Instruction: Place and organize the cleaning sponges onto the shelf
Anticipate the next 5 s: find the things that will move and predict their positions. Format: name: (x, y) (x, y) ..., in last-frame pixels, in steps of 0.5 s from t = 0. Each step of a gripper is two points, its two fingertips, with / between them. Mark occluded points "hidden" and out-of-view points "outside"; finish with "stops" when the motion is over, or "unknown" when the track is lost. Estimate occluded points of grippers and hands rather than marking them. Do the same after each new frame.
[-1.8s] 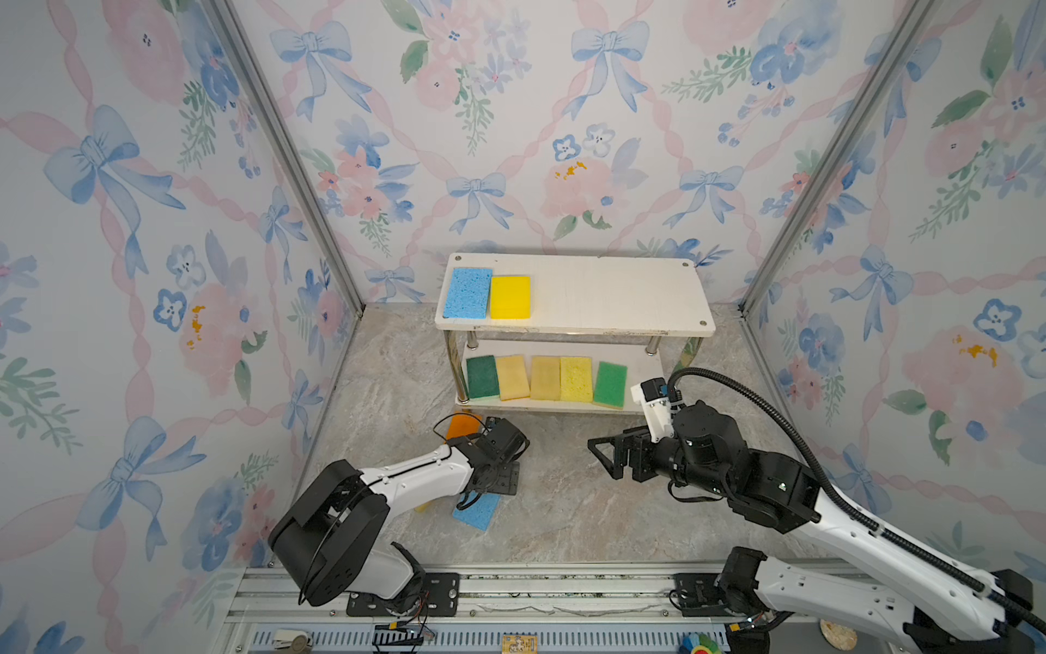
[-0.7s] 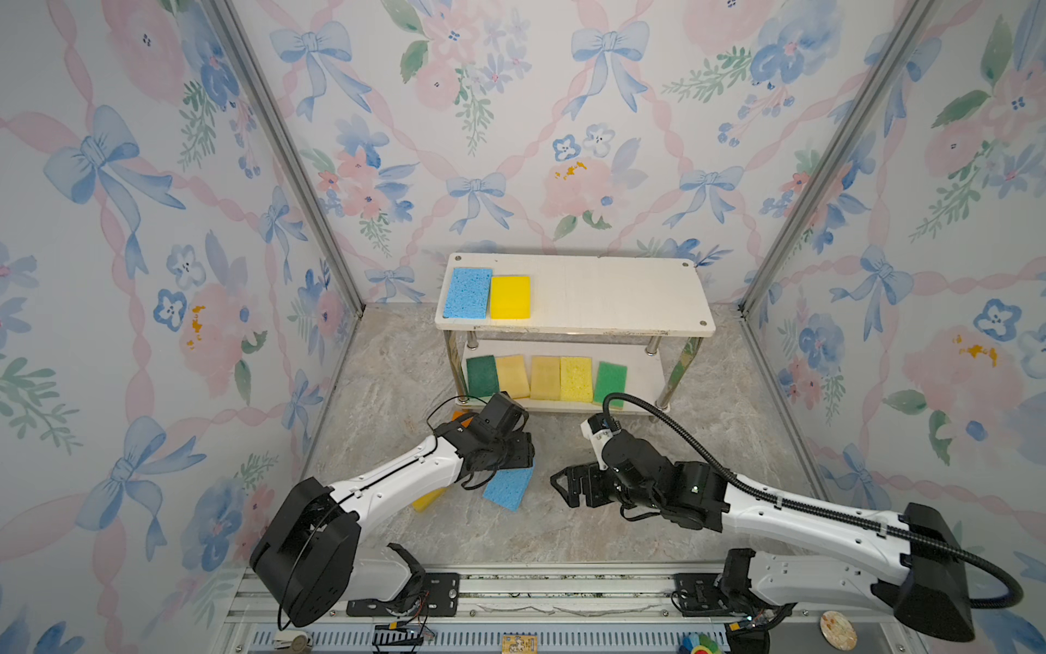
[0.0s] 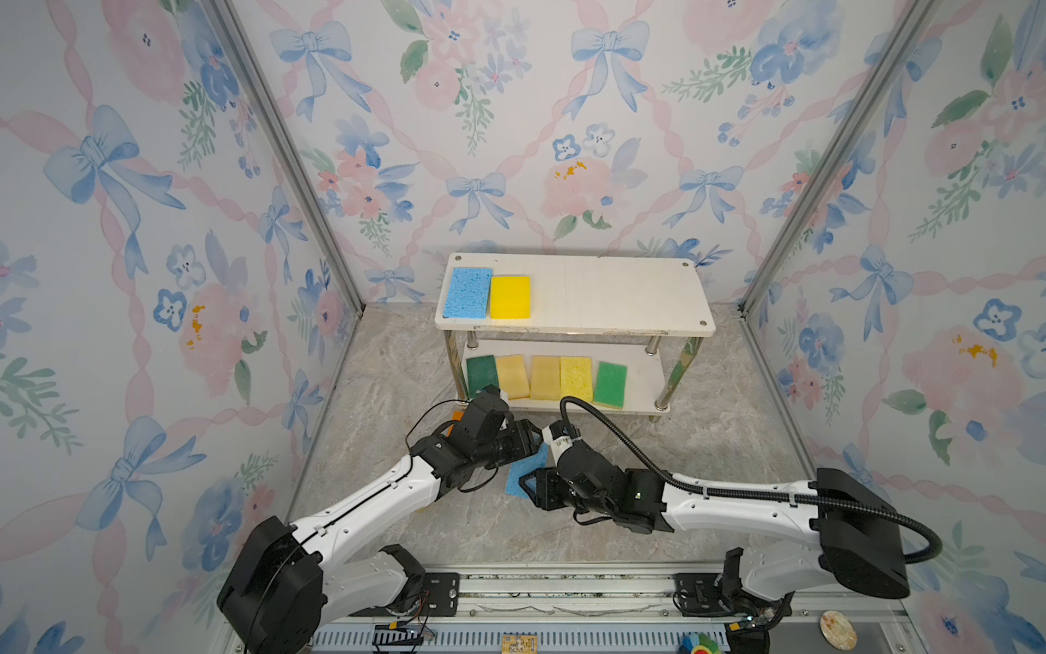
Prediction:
blue sponge: (528, 473) (533, 473) (597, 398) (597, 334) (565, 295) (556, 291) (553, 295) stops
robot's left gripper: (520, 444)/(543, 435) (511, 438)/(545, 425) (485, 437)/(518, 433) stops
robot's right gripper: (519, 483)/(535, 480) (531, 484)/(534, 483) (584, 452)/(589, 450) (622, 314)/(626, 314) (562, 305)/(566, 306) (564, 302)/(567, 303) (558, 301)/(562, 303) (554, 296)/(566, 304) (564, 298)/(583, 304) (554, 291)/(573, 297) (551, 293)/(570, 298)

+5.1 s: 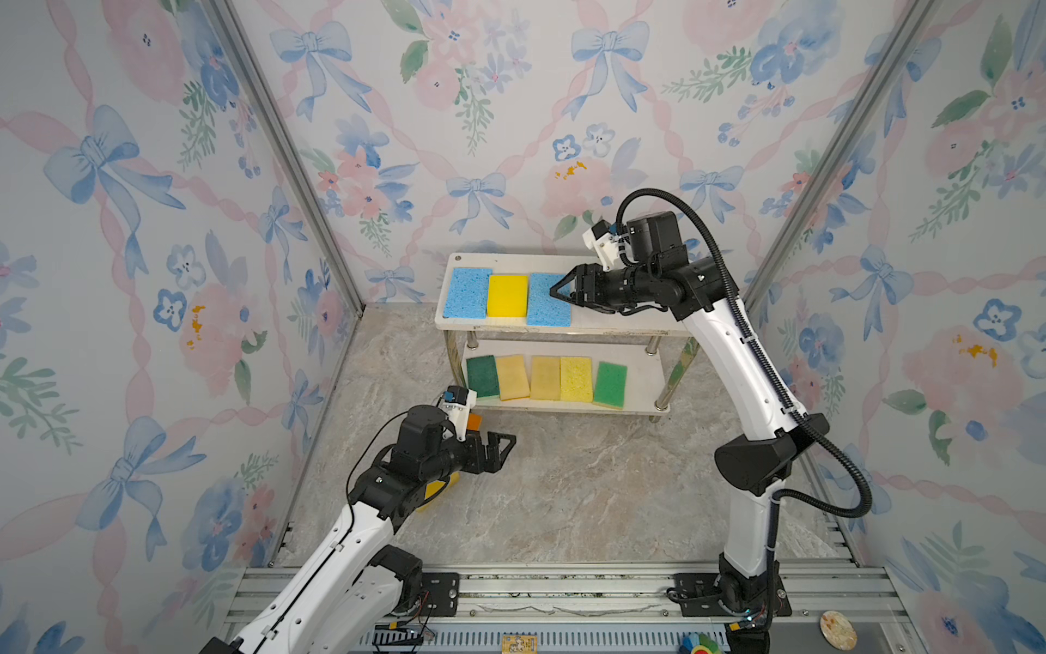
orange sponge: (464, 433) (464, 433) (463, 435) (462, 437) (461, 440) (480, 453) (499, 466) (518, 479) (523, 486) stops
robot's left gripper: (479, 435)/(514, 439) (475, 432)/(511, 436) (462, 441)/(504, 440) (447, 433)/(488, 434) (444, 436)/(484, 441) (446, 427)/(485, 431) (464, 431)/(495, 435) (506, 467)/(535, 475) (504, 475)/(542, 480) (507, 468)/(529, 467) (519, 470)/(521, 470)
robot's right gripper: (550, 293)/(569, 298) (573, 304)/(594, 308) (642, 394)/(667, 393) (627, 439)/(653, 439) (619, 440)/(647, 439) (612, 442)/(640, 440) (611, 441)/(640, 439) (608, 449)/(637, 446) (596, 458)/(627, 454) (586, 463)/(618, 458) (579, 464)/(611, 459)

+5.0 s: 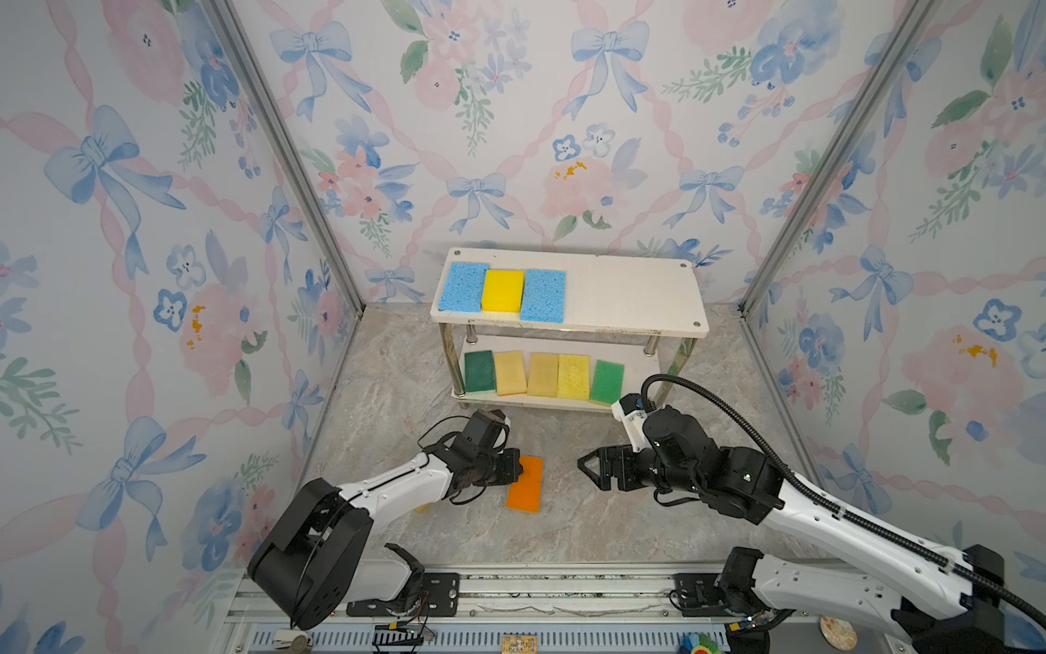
orange sponge: (526, 482) (522, 458) (523, 444) (523, 441) (523, 443) (542, 427) (587, 382) (665, 298) (618, 283) (598, 283) (591, 288)
robot's left gripper: (519, 470)/(521, 470) (507, 447)/(508, 446) (510, 433)/(511, 432) (510, 433)/(511, 432) (506, 439)/(516, 427) (472, 420)/(496, 404) (447, 426)/(480, 411) (427, 413)/(469, 405) (436, 417)/(478, 412) stops
robot's right gripper: (579, 464)/(611, 459) (559, 456)/(587, 449) (540, 467)/(556, 459) (539, 465)/(545, 462) (542, 464)/(543, 463) (560, 461)/(561, 460) (606, 414)/(607, 414) (677, 331)/(677, 332) (630, 306)/(631, 306) (612, 303)/(613, 304) (603, 307)/(604, 307)

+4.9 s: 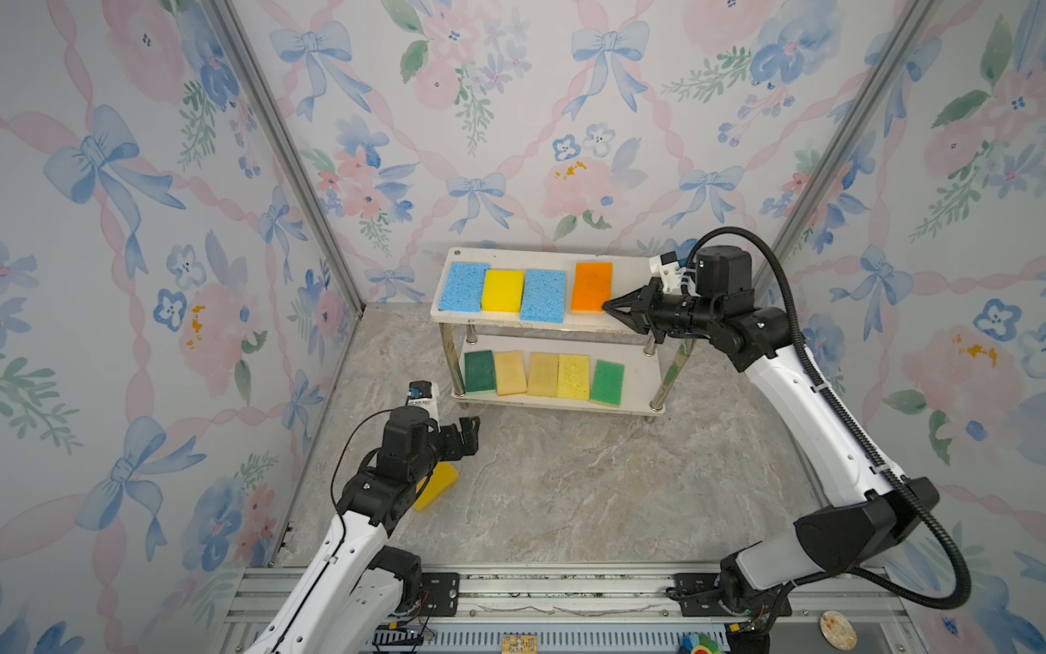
yellow sponge: (430, 482) (430, 482) (430, 482) (430, 482) (430, 482) (430, 482) (430, 482) (429, 482) (430, 482) (463, 478) (545, 467)
robot's left gripper: (436, 424)/(478, 420) (436, 424)/(478, 420) (436, 424)/(478, 420) (436, 424)/(478, 420) (436, 424)/(478, 420) (423, 420)/(467, 414) (398, 418)/(444, 407) (393, 419)/(439, 407) (393, 419)/(440, 407) (395, 418)/(442, 407) (460, 422)/(497, 421)
robot's right gripper: (605, 306)/(605, 306) (599, 309)/(600, 310) (598, 310)/(599, 312) (593, 308)/(599, 317) (600, 311)/(611, 323) (575, 431)/(593, 433) (476, 489)/(498, 491) (436, 476)/(455, 487) (446, 477)/(455, 482) (468, 475)/(470, 475) (563, 456)/(564, 456)

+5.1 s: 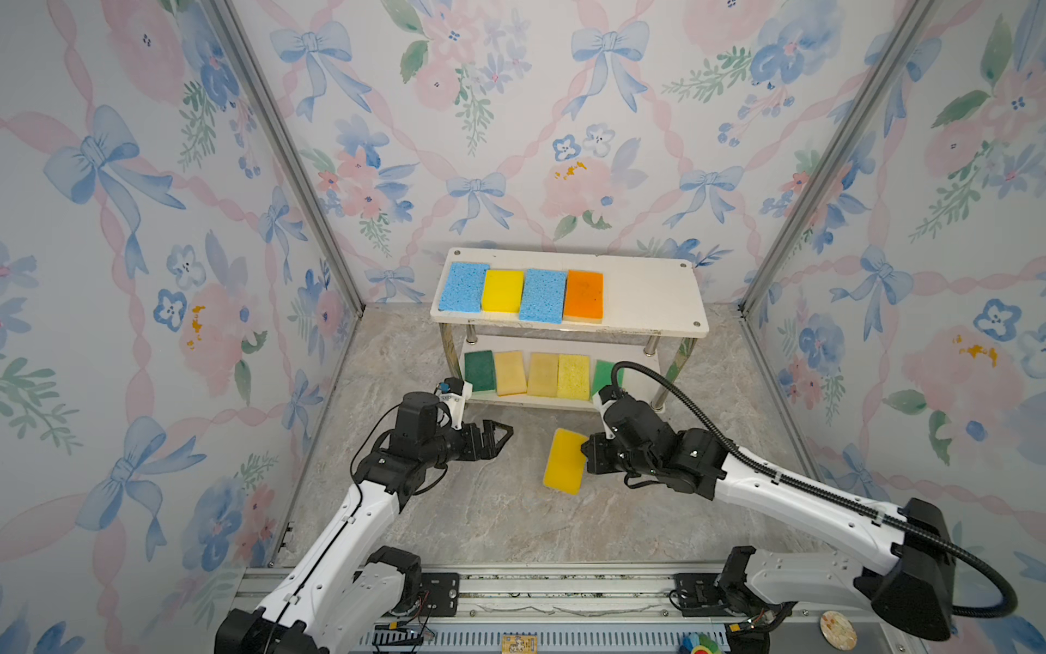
yellow sponge: (567, 461) (583, 453) (572, 455) (553, 442) (534, 430) (519, 420) (522, 422) (526, 423) (526, 422) (528, 421) (550, 404)
robot's left gripper: (480, 431)/(512, 431) (547, 456)/(560, 457) (560, 455)/(567, 455) (560, 454)/(561, 454) (520, 427)/(520, 427) (516, 421)/(516, 419) (518, 420)/(518, 418) (524, 423)/(524, 421) (525, 427)/(524, 417) (529, 428)/(528, 409) (518, 416)/(526, 403)
robot's right gripper: (583, 448)/(584, 448) (600, 434)/(600, 434) (584, 435)/(584, 434) (571, 431)/(585, 423) (575, 410)/(605, 405) (553, 434)/(579, 427) (539, 432)/(562, 427) (543, 428)/(552, 426) (546, 427)/(547, 427) (547, 427)/(548, 427) (564, 417)/(564, 417)

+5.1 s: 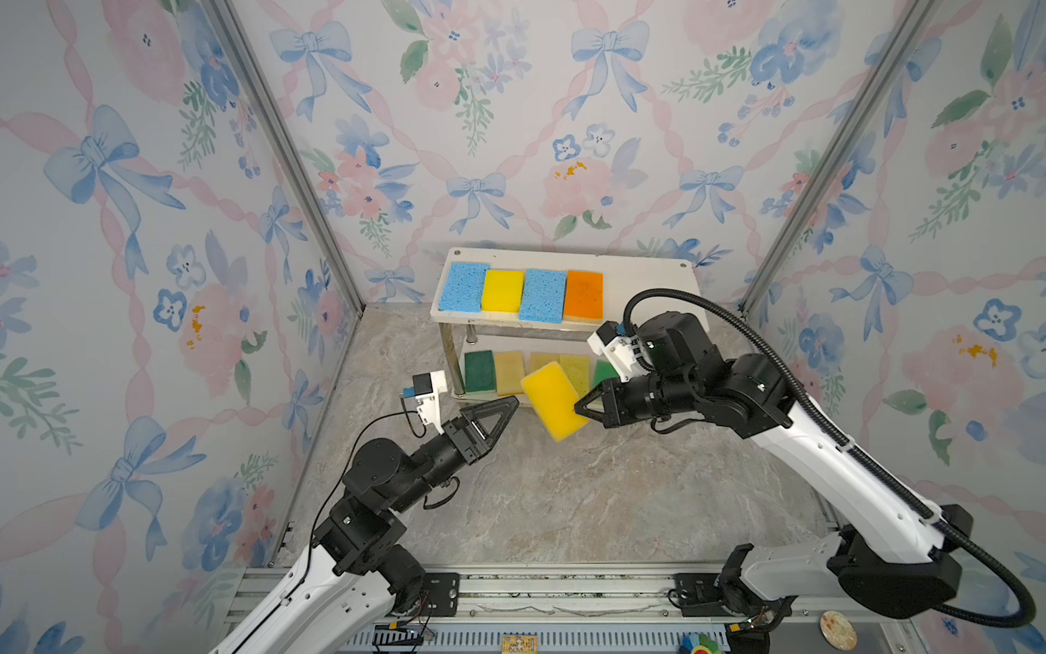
yellow sponge: (556, 401) (623, 327) (647, 299) (634, 298) (625, 298) stops
robot's left gripper: (508, 409)/(516, 400) (482, 396)/(502, 391) (474, 405)/(494, 399) (474, 409)/(494, 402) (474, 409)/(494, 402) (473, 410)/(493, 402) (473, 410)/(493, 403) (472, 411)/(493, 403) (452, 419)/(474, 413) (439, 424)/(467, 424) (436, 431)/(467, 427)
robot's right gripper: (577, 407)/(578, 407) (679, 307)/(680, 307) (661, 310)/(662, 311) (643, 307)/(643, 307) (639, 306)/(639, 307) (630, 303)/(642, 314) (627, 290)/(657, 318) (668, 303)/(701, 323) (699, 339)/(743, 336) (722, 385)/(766, 377) (706, 416)/(748, 412)

